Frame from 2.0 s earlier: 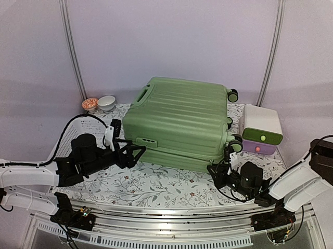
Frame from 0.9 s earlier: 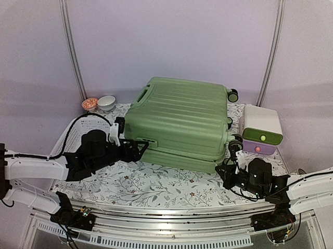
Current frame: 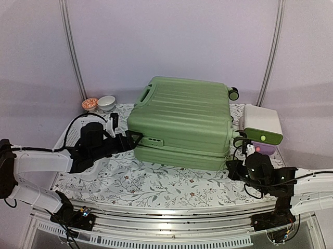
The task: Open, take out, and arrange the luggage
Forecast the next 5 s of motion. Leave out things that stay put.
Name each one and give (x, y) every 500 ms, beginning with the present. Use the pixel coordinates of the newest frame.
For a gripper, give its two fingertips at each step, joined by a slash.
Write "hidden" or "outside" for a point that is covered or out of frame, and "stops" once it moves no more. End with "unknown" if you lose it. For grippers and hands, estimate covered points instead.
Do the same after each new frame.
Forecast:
green hard-shell suitcase: (183, 123) (183, 123) (183, 123) (178, 123) (170, 123) (165, 122) (165, 122) (165, 122) (167, 122) (174, 120) (181, 118)
robot's left gripper: (129, 138)/(141, 135) (126, 136)/(138, 132) (128, 138)/(137, 136) (140, 149)/(149, 149) (132, 146)/(143, 145) (122, 140)/(133, 138) (123, 143)/(134, 139) (125, 141)/(135, 136) (128, 139)/(139, 133) (131, 129)/(142, 123) (127, 115)/(138, 108)
robot's right gripper: (228, 163)/(228, 163) (231, 156)/(238, 157) (223, 126)/(235, 126) (241, 117)/(253, 119) (215, 134)/(225, 131) (198, 139)/(208, 133) (218, 109)/(236, 103) (225, 109)/(239, 100) (222, 110)/(231, 103) (232, 113)/(239, 109) (231, 124)/(240, 122)

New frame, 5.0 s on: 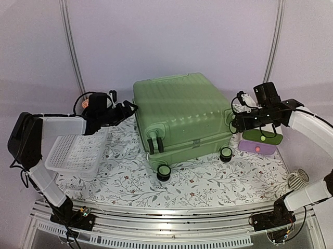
robot's left gripper: (127, 115)/(138, 108) (119, 118)/(130, 113) (128, 154)/(136, 157) (132, 155)/(140, 158) (140, 155)/(145, 157) (145, 157)/(146, 158) (151, 165)/(152, 166) (156, 165)/(156, 166) (157, 169)/(157, 169) (162, 169)/(163, 170) (151, 168)/(159, 175)
robot's right gripper: (231, 124)/(240, 122) (228, 123)/(245, 122) (230, 126)/(243, 126) (223, 129)/(233, 129) (209, 135)/(218, 134) (187, 140)/(198, 138) (165, 150)/(176, 147) (151, 154)/(160, 151) (149, 155)/(158, 152) (162, 156)/(171, 153) (178, 164)/(186, 162)

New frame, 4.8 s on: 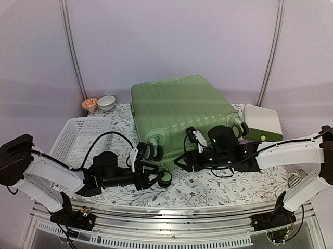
robot's left gripper: (159, 169)/(164, 175) (133, 161)/(145, 170) (124, 159)/(133, 169) (126, 161)/(136, 172) (127, 162)/(137, 173) (128, 161)/(138, 171) (128, 161)/(138, 171) (130, 158)/(141, 167) (139, 152)/(154, 157) (143, 151)/(162, 153) (142, 150)/(162, 151)
robot's right gripper: (175, 162)/(184, 159) (176, 165)/(184, 163) (167, 168)/(174, 167) (164, 169)/(171, 167) (164, 171)/(171, 169) (158, 168)/(164, 166) (159, 167)/(161, 166) (167, 163)/(167, 163) (172, 162)/(173, 162) (175, 161)/(176, 161) (194, 157)/(195, 157)

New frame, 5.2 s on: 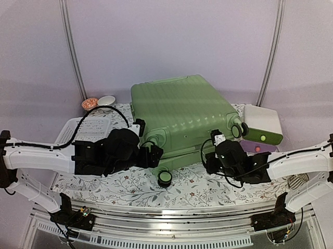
robot's left gripper: (143, 149)/(162, 152) (142, 149)/(162, 151) (142, 148)/(162, 151) (135, 148)/(151, 149) (134, 147)/(150, 149) (134, 148)/(149, 150) (134, 148)/(149, 150) (136, 148)/(148, 150) stops
robot's right gripper: (207, 155)/(208, 155) (217, 162)/(219, 161) (210, 166)/(220, 163) (208, 166)/(220, 162) (201, 161)/(210, 158) (197, 160)/(205, 157) (197, 160)/(204, 157) (203, 156)/(204, 156) (215, 158)/(216, 157) (198, 159)/(204, 156) (194, 157)/(199, 156)

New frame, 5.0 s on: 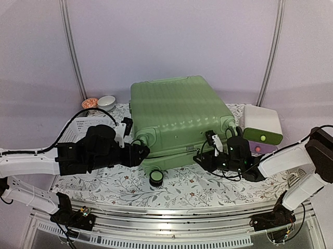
green hard-shell suitcase: (178, 122) (178, 122) (178, 122) (178, 122) (178, 123) (178, 123) (175, 123) (170, 123) stops
robot's left gripper: (137, 148)/(148, 150) (137, 148)/(148, 150) (137, 148)/(148, 150) (137, 148)/(148, 150) (137, 148)/(148, 150) (134, 147)/(145, 149) (125, 144)/(136, 145) (114, 142)/(124, 141) (98, 116)/(113, 112) (111, 115)/(124, 111) (126, 104)/(137, 100)
robot's right gripper: (194, 157)/(198, 156) (195, 155)/(198, 154) (197, 154)/(198, 154) (212, 153)/(212, 153) (216, 155)/(217, 154) (221, 145)/(222, 145) (221, 150)/(223, 150) (216, 146)/(224, 143) (210, 135)/(227, 136) (203, 137)/(218, 139) (184, 163)/(200, 160)

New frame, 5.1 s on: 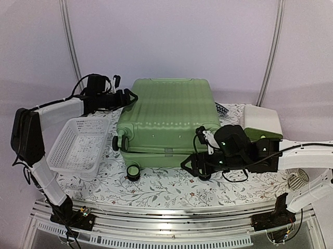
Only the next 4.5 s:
green hard-shell suitcase: (170, 123) (172, 123) (172, 123) (167, 122) (159, 121) stops
robot's left gripper: (127, 102)/(138, 98) (132, 94)/(143, 90) (116, 87)/(128, 86) (137, 149)/(145, 155) (149, 162)/(158, 168) (157, 168)/(164, 172) (165, 168)/(171, 171) (159, 170)/(163, 173) (161, 168)/(165, 170) (165, 168)/(168, 169)
robot's right gripper: (182, 165)/(197, 162) (194, 157)/(211, 156) (217, 142)/(233, 146) (181, 148)/(196, 147) (173, 158)/(189, 152) (196, 152)/(211, 149) (203, 152)/(215, 150) (204, 140)/(215, 137) (202, 137)/(213, 133) (202, 134)/(213, 130)

